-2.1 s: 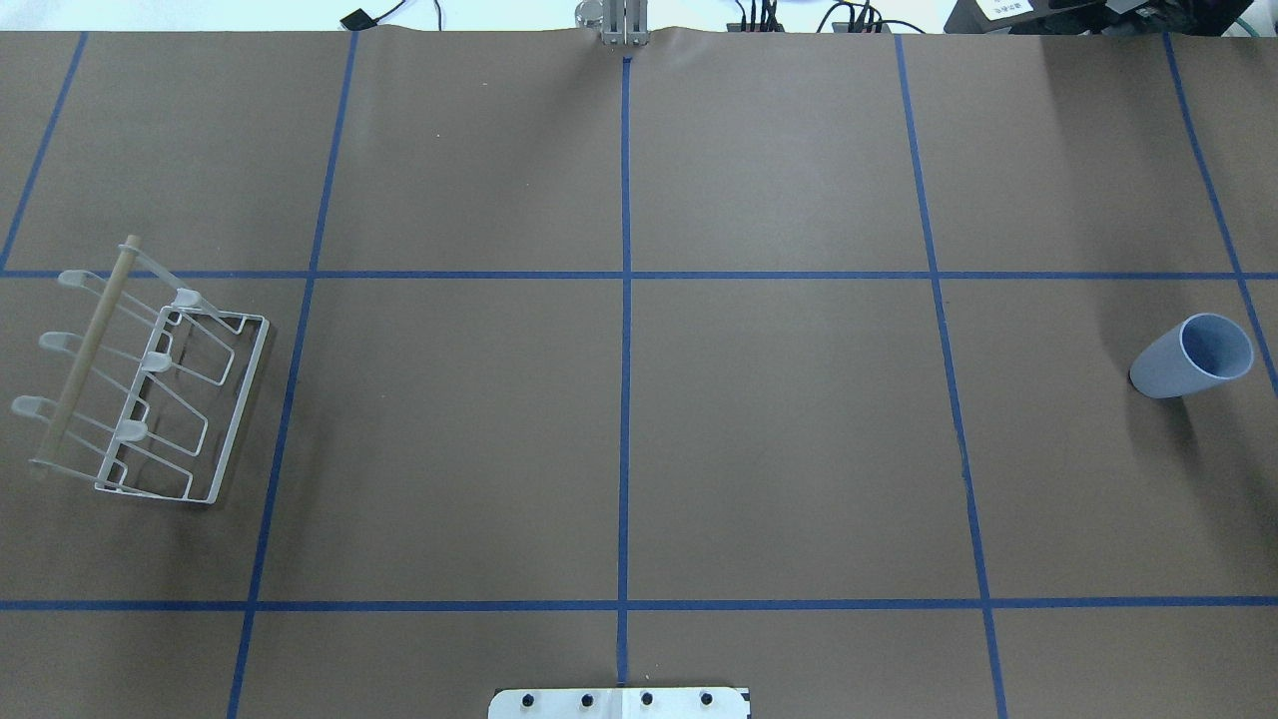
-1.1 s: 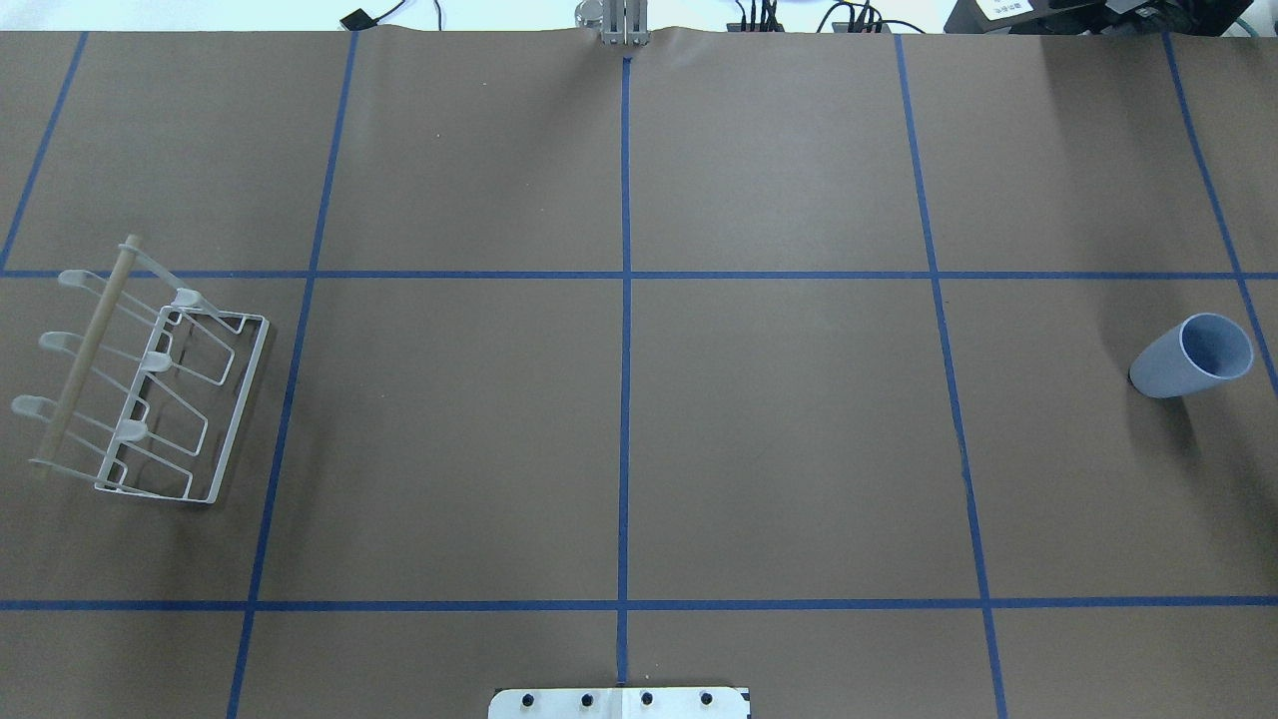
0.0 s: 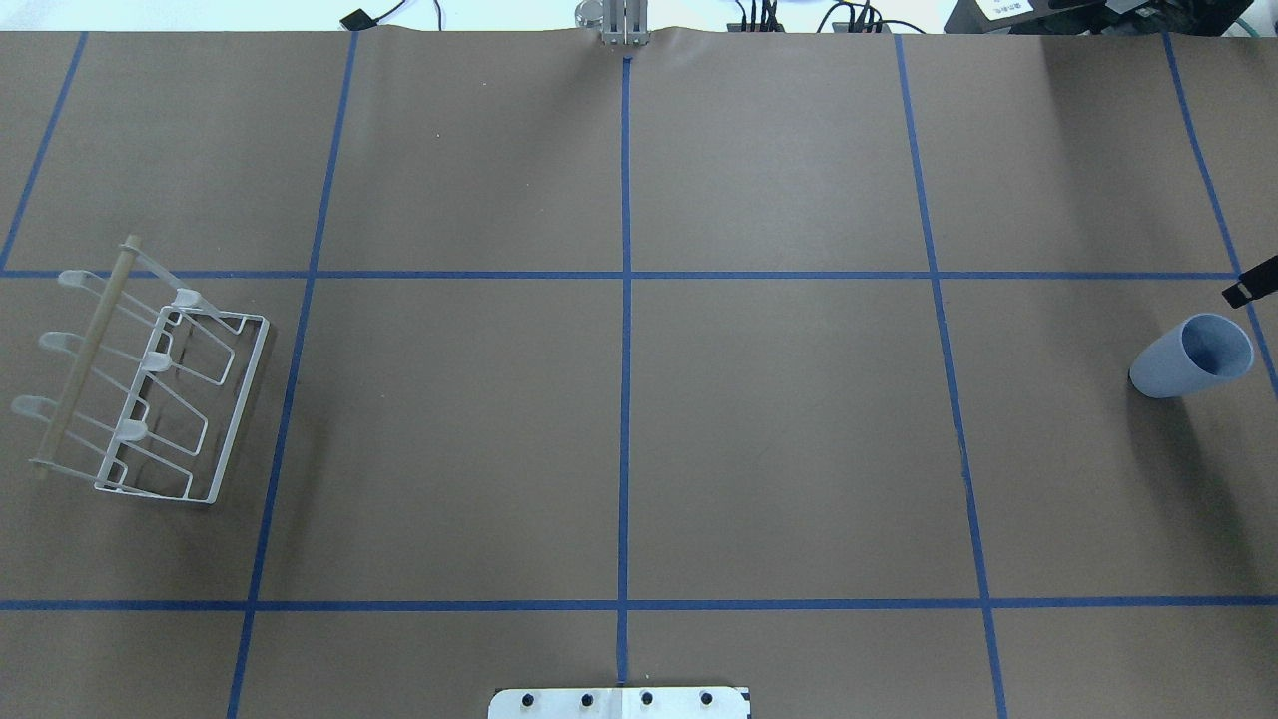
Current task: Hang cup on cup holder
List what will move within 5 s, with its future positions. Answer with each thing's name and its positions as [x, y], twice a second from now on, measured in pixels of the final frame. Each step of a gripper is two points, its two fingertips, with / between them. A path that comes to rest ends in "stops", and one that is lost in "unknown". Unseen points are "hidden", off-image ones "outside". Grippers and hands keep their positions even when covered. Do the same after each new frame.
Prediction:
light blue cup: [1190, 355] [1190, 355] [1190, 355] [1179, 345] [1132, 318] [1027, 237] [918, 221] [866, 223] [818, 227] [781, 252] [749, 286]
robot's left gripper: outside outside outside outside outside outside outside [159, 96]/[207, 58] [281, 132]/[301, 67] [387, 169]/[384, 77] [465, 224]/[456, 121]
robot's right gripper: [1255, 310]/outside [1237, 348]/outside [1231, 355]/outside [1239, 341]/[1242, 340] [1191, 316]/[1193, 315] [1087, 239]/[1090, 239] [977, 232]/[979, 232] [884, 242]/[886, 244] [866, 253]/[866, 255] [841, 274]/[840, 276] [794, 316]/[793, 318]

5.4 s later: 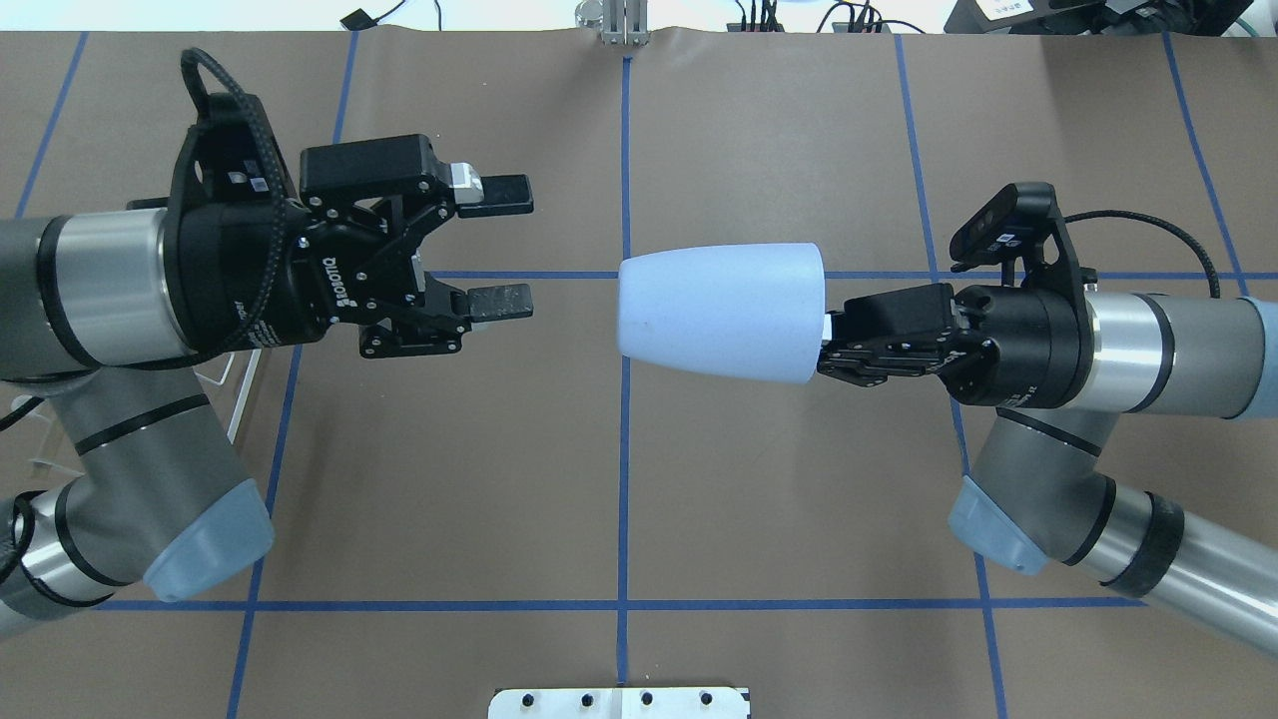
light blue cup: [725, 312] [707, 323] [696, 330] [692, 335] [691, 344] [689, 354] [687, 360] [689, 364] [692, 364] [688, 357] [647, 304]
robot's left gripper: [532, 293]/[530, 195] [571, 344]/[577, 251] [598, 380]/[609, 290] [628, 408]/[641, 320] [636, 416]/[648, 326] [636, 417]/[649, 327] [636, 417]/[650, 328] [635, 417]/[648, 329] [637, 412]/[649, 330] [640, 402]/[650, 336] [612, 349]/[618, 278]
robot's right gripper: [767, 337]/[765, 339] [750, 354]/[748, 356] [741, 354]/[740, 356] [738, 360]/[736, 362] [735, 368]/[734, 370] [733, 378]/[732, 380] [730, 384]/[729, 386] [732, 388]/[731, 390] [732, 389]/[729, 392] [759, 374]/[732, 410] [788, 373]/[757, 414]

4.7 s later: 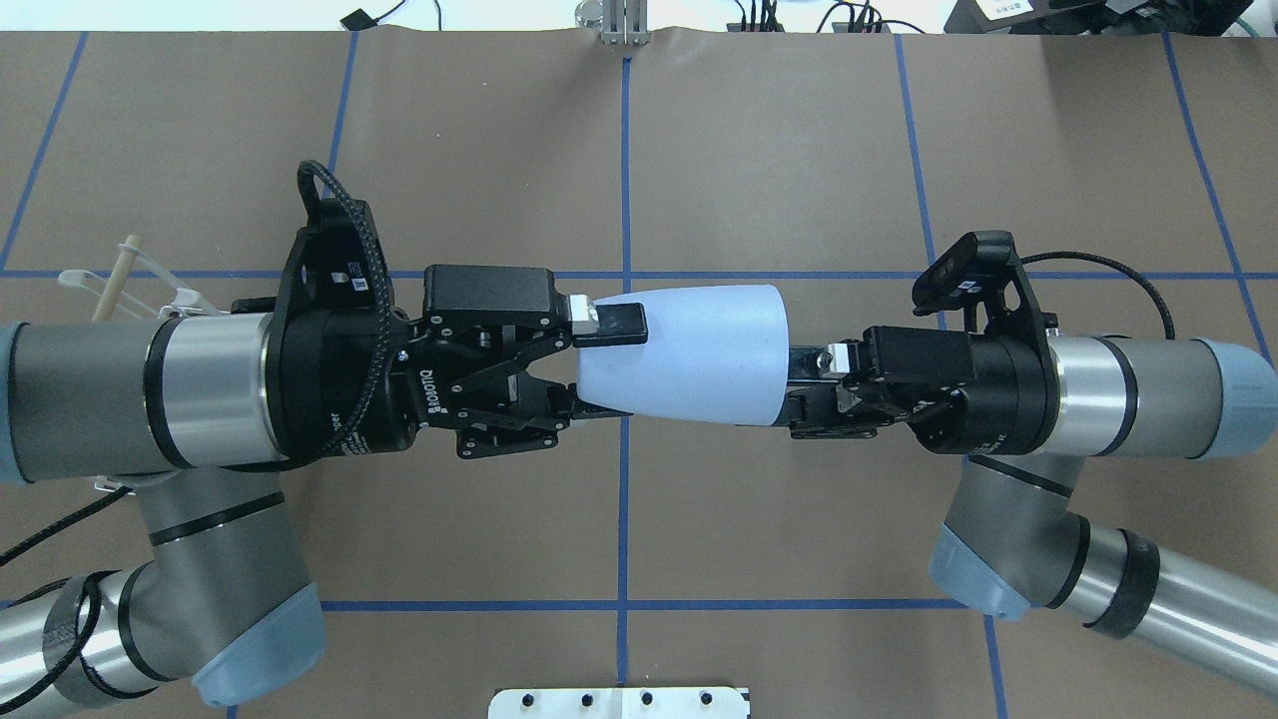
light blue cup: [685, 354] [623, 274] [515, 212] [370, 104] [226, 94] [141, 114] [117, 173] [145, 231] [174, 264] [180, 276] [187, 288]
robot's left gripper: [637, 397]/[647, 330] [587, 321]/[592, 248] [482, 249]/[497, 190] [340, 133]/[369, 85] [188, 101]/[233, 78] [94, 107]/[157, 106] [59, 159]/[129, 166] [96, 212]/[163, 225] [124, 244]/[189, 259] [131, 253]/[195, 267] [142, 267]/[205, 280]
robot's right gripper: [772, 372]/[740, 412] [804, 364]/[773, 405] [908, 213]/[890, 259] [1001, 103]/[1034, 132] [1117, 117]/[1185, 123] [1166, 199]/[1246, 193] [1190, 262]/[1268, 257] stops

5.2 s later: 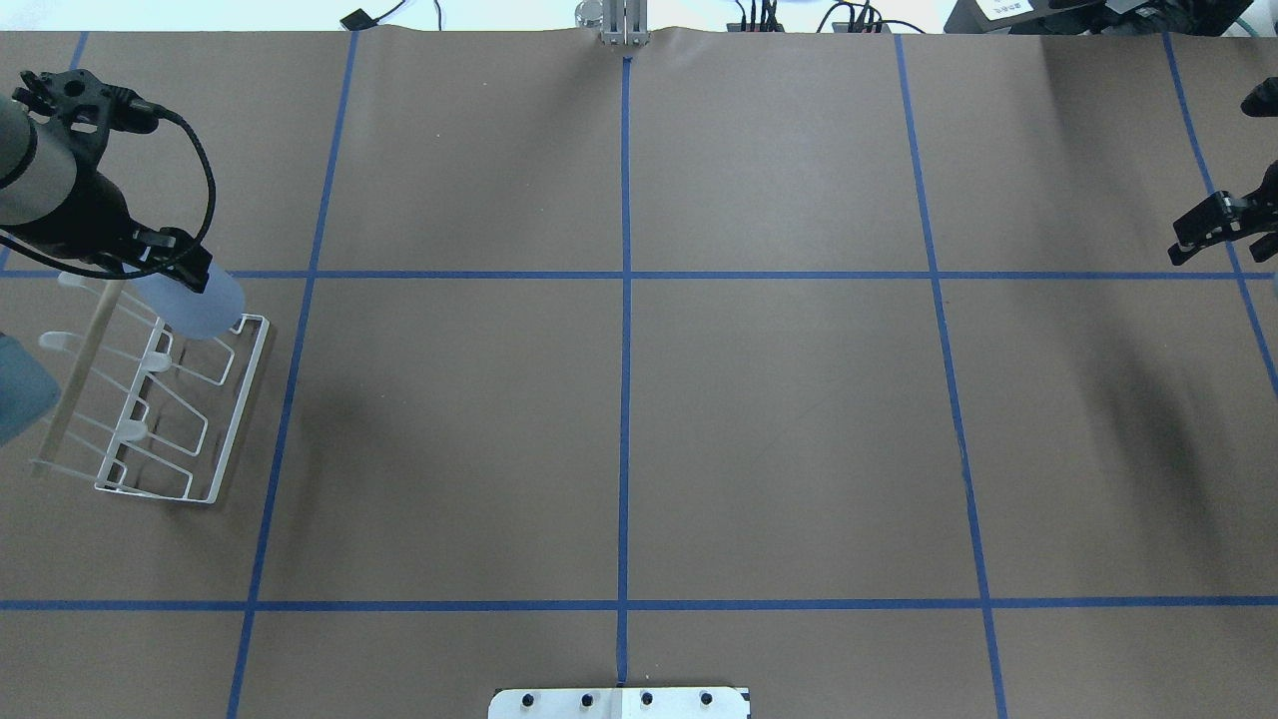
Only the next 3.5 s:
light blue cup: [190, 294] [215, 320] stops
robot's left gripper: [145, 271]/[208, 284] [128, 263]/[213, 282] outside/[77, 213] outside outside outside outside outside
robot's right gripper: [1196, 269]/[1274, 266] [1195, 267]/[1273, 263] [1219, 260]/outside [1276, 250]/outside outside outside outside outside

